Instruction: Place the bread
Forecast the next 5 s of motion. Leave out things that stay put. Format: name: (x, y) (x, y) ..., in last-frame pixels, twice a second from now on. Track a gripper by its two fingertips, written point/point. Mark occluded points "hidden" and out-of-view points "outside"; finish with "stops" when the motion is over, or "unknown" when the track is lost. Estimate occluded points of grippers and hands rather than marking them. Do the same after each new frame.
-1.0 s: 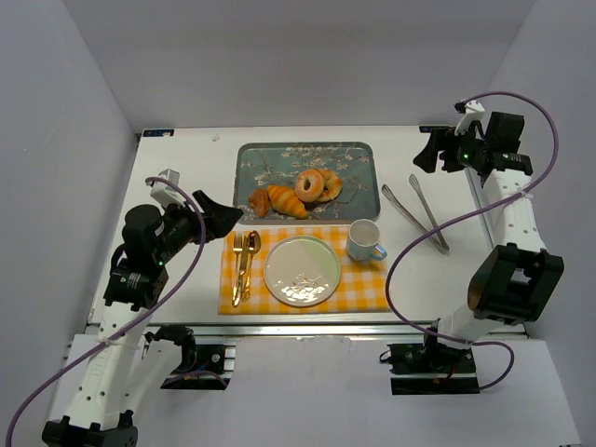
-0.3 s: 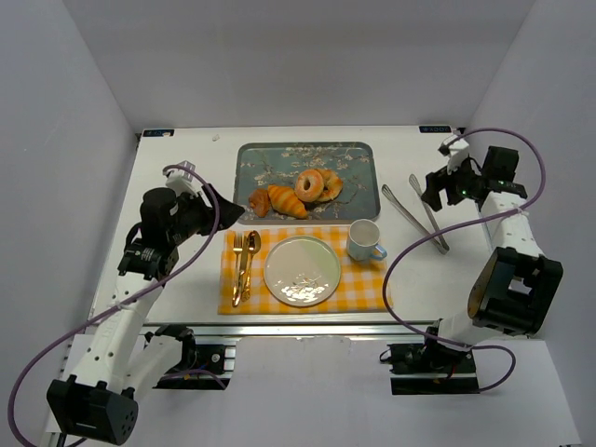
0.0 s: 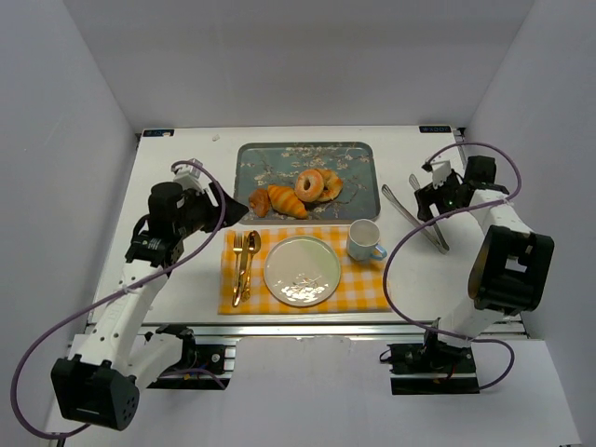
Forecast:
metal tongs: (417, 214) (417, 214) (420, 214) (404, 157) (345, 166) (331, 181) (335, 180) (343, 184) (345, 185) (345, 190) (339, 250)
sugared bagel: (309, 185) (309, 185) (309, 185) (309, 185) (309, 185) (309, 185) (309, 185) (310, 185) (309, 185) (298, 191) (295, 268)
robot's left gripper: (228, 212)/(247, 208) (229, 213)/(248, 208) (229, 209)/(248, 203) (222, 207)/(242, 202) (209, 216)/(229, 211) (205, 228)/(225, 222) stops
robot's right gripper: (418, 216)/(440, 202) (416, 229)/(435, 217) (422, 223)/(426, 220) (403, 168)/(412, 160) (343, 180)/(349, 169) (325, 200)/(330, 190) (341, 190)/(348, 181) (347, 194)/(356, 184) (350, 192)/(353, 188) (349, 196)/(351, 192) (350, 259)/(351, 254)

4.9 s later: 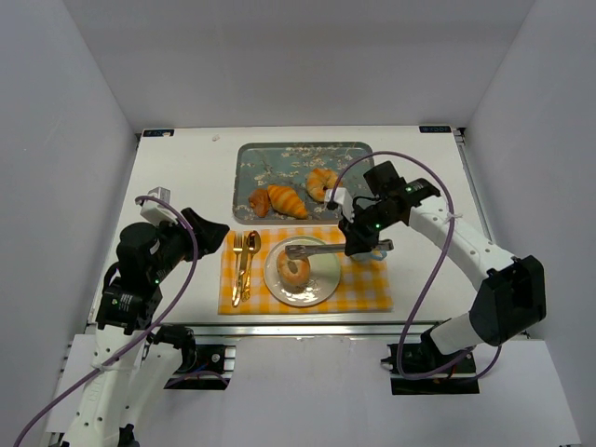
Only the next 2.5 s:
metal tongs: (338, 249) (342, 253) (346, 231) (403, 197) (422, 212) (419, 227)
robot's right gripper: (345, 253)/(346, 248) (349, 261)/(351, 251) (349, 245)/(351, 236) (403, 187)/(406, 186) (422, 226)/(428, 225) (416, 233)/(441, 230)

